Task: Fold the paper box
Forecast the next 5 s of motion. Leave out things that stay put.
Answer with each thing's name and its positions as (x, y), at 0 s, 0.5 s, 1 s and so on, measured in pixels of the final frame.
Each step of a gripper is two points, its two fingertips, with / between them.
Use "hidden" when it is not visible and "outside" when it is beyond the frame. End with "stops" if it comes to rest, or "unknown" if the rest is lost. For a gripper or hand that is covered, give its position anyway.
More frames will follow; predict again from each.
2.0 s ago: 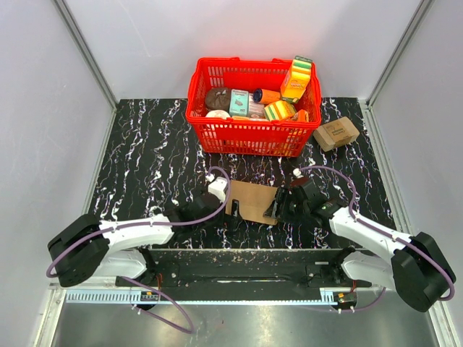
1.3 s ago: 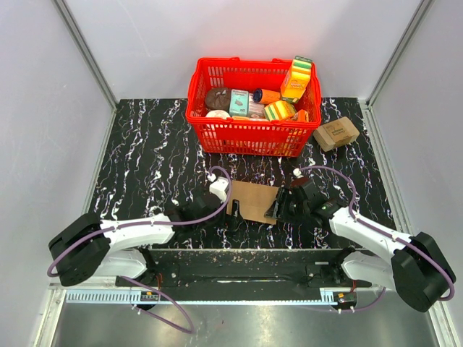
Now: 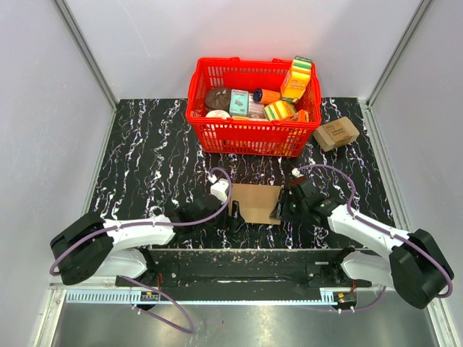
plain brown paper box: (256, 204) (258, 202) (258, 202) (258, 202) (259, 202) (260, 201) (259, 200) (257, 197) (256, 195) stops
left gripper: (236, 202)/(236, 229) (234, 203)/(233, 227) (234, 204)/(231, 226) (234, 204)/(231, 226) (234, 204)/(231, 225) (237, 203)/(234, 224) (239, 201)/(236, 220) (238, 199)/(236, 216) (238, 194)/(237, 212) (237, 191)/(236, 210) (234, 189)/(234, 209)
right gripper: (281, 191)/(271, 217) (283, 191)/(274, 216) (283, 190)/(274, 214) (279, 186)/(274, 204) (273, 182)/(272, 195) (265, 179)/(265, 190) (261, 179)/(261, 190) (259, 177)/(259, 188) (257, 176)/(258, 187) (260, 175)/(262, 186) (268, 174)/(271, 184)

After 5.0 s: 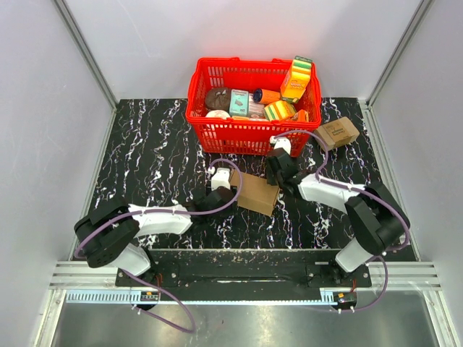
plain brown paper box: (255, 193) (255, 193) (253, 193) (254, 193) (254, 193) (254, 196) (257, 204) (259, 211) (260, 214) stops
left gripper: (234, 189)/(234, 209) (234, 189)/(235, 209) (232, 192)/(234, 210) (237, 195)/(237, 211) (244, 204)/(243, 217) (248, 208)/(246, 220) (251, 216)/(248, 227) (253, 225)/(251, 235) (247, 220)/(245, 230) (233, 204)/(232, 214) (241, 198)/(239, 206)
right gripper: (268, 174)/(271, 184) (268, 178)/(272, 189) (276, 189)/(278, 201) (274, 192)/(277, 204) (272, 194)/(275, 207) (273, 198)/(275, 210) (277, 205)/(278, 218) (280, 213)/(281, 226) (283, 206)/(283, 217) (283, 187)/(284, 196) (278, 185)/(280, 194)

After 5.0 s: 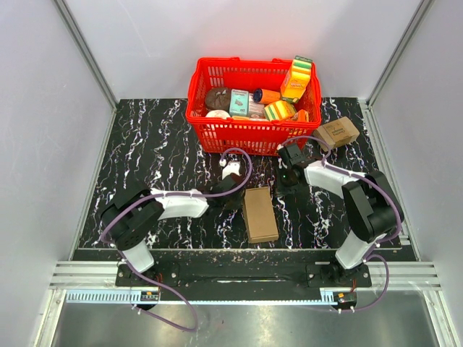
left gripper: (242, 197)/(239, 205) (244, 197)/(242, 205) (245, 197)/(242, 205) (236, 208)/(234, 218) (244, 218)/(241, 228) (249, 219)/(245, 230) (248, 225)/(245, 234) (253, 229)/(250, 238) (259, 233)/(255, 243) (245, 229)/(242, 242) (229, 222)/(228, 239)
right gripper: (278, 185)/(279, 194) (273, 184)/(275, 193) (273, 185)/(274, 194) (278, 196)/(280, 205) (282, 206)/(283, 217) (279, 209)/(280, 220) (281, 212)/(282, 223) (281, 218)/(283, 229) (281, 224)/(283, 235) (283, 213)/(282, 226) (288, 202)/(284, 218)

